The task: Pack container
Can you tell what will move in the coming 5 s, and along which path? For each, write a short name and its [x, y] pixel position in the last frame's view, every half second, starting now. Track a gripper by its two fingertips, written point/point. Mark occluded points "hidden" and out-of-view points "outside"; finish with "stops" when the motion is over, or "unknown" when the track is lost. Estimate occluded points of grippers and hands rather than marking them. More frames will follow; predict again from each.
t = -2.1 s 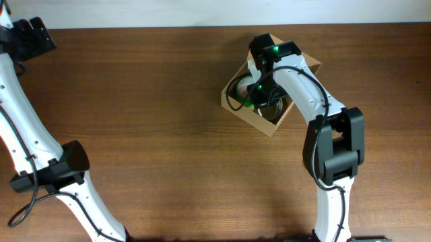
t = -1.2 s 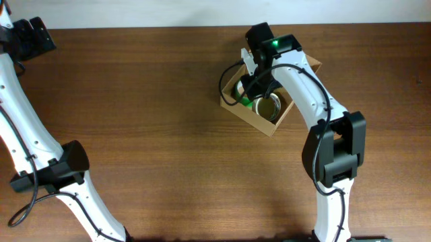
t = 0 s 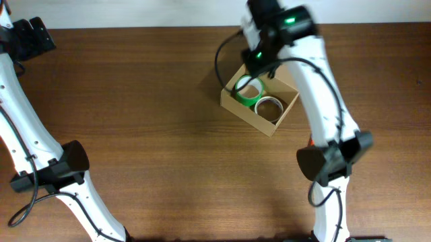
robot's right gripper: [257, 64]/[257, 64] [301, 58]/[301, 58] [369, 137]/[375, 138] [321, 140]/[332, 144] [316, 140]/[328, 145] [314, 142]/[326, 146] [304, 151]/[316, 153] [306, 150]/[318, 153] [306, 150]/[319, 153] [308, 138]/[320, 140] [309, 140]/[322, 143]

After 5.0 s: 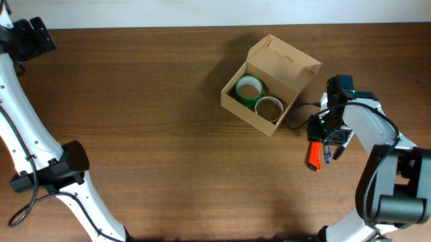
orange utility knife: [315, 149] [315, 149] [314, 148] [332, 116] [309, 97] [278, 95] [272, 92] [269, 93] [261, 91] [255, 97] [252, 103]
robot's right gripper: [309, 140]/[322, 142] [308, 145]/[321, 147] [313, 149]/[315, 149] [332, 104]/[335, 104] [295, 106]/[298, 105] [273, 101]/[275, 100] [270, 101]/[272, 99] [267, 95]/[269, 93] [257, 93]/[258, 91] [251, 100]/[253, 98] [248, 110]/[250, 108]

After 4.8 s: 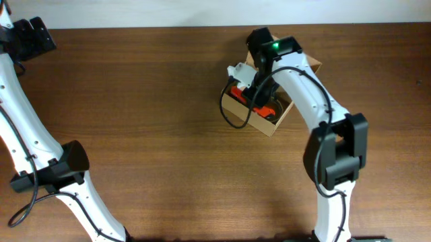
robot's right gripper: [250, 105]/[251, 103] [247, 111]/[250, 107] [248, 87]/[257, 80] [271, 64]/[284, 59] [352, 74]/[381, 73] [328, 121]/[358, 122] [323, 136]/[341, 138] [319, 141]/[335, 142] [318, 140]/[331, 142] [322, 139]/[335, 141] [324, 143]/[336, 144]

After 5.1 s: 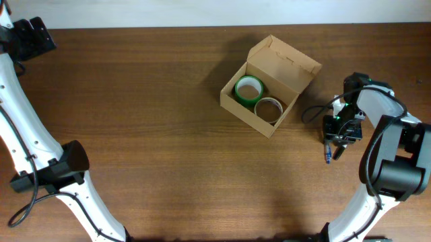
blue pen: [327, 141] [322, 119] [317, 97] [301, 82] [262, 91] [255, 97] [252, 101] hidden hidden hidden hidden
robot's right gripper: [325, 143]/[335, 145] [329, 144]/[330, 144] [327, 116]/[328, 117] [292, 83]/[292, 83] [260, 93]/[260, 93] [255, 98]/[255, 98] [251, 106]/[251, 106] [246, 114]/[249, 110] [243, 102]/[250, 95] [304, 59]/[326, 49] [371, 95]/[393, 101]

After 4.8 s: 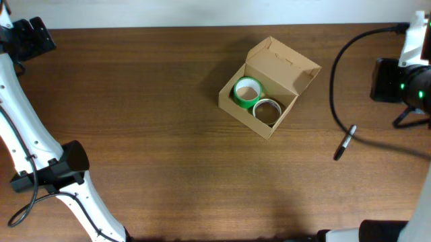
black and grey marker: [345, 143] [345, 143] [345, 143] [345, 143] [346, 143] [346, 136] [340, 67] [279, 79] [257, 94] [248, 106] [245, 117]
robot's right gripper: [374, 76]/[400, 78] [354, 126]/[366, 130] [341, 131]/[363, 140] [349, 136]/[366, 149] [340, 146]/[351, 155] [342, 147]/[342, 148] [348, 72]/[348, 72] [272, 82]/[272, 82] [257, 97]/[257, 96] [250, 110]/[250, 110] [243, 118]/[251, 109]

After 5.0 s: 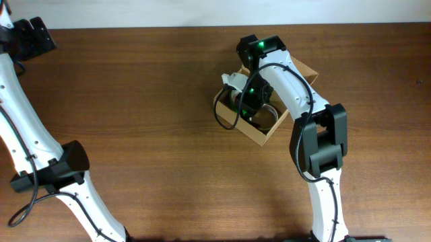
open cardboard box: [264, 93] [264, 93] [264, 93] [264, 93] [259, 90] [254, 86] [241, 85] [240, 85] [241, 85] [243, 85] [244, 81]
green tape roll: [243, 98] [243, 98] [243, 98] [243, 98] [239, 98] [236, 98] [225, 99] [224, 99] [225, 99] stops
brownish tape roll with white core: [263, 117] [263, 117] [263, 117] [263, 117] [262, 113] [261, 108] [253, 106] stops
robot's left gripper: [6, 58]/[47, 41] [6, 58]/[47, 41] [6, 58]/[47, 41] [33, 50]/[69, 33] [113, 70]/[137, 65] [126, 75]/[149, 72] [127, 74]/[150, 70] [190, 68]/[191, 67] [205, 67]/[206, 66] [216, 67]/[216, 66] [216, 63]/[217, 62]
robot's right gripper: [243, 118]/[251, 109] [243, 84]/[254, 75] [289, 43]/[289, 43] [335, 67]/[335, 67] [322, 100]/[322, 100] [292, 83]/[292, 83] [273, 77]/[273, 77] [284, 75]/[284, 75] [282, 72]/[282, 72] [279, 81]/[279, 81] [273, 69]/[273, 69]

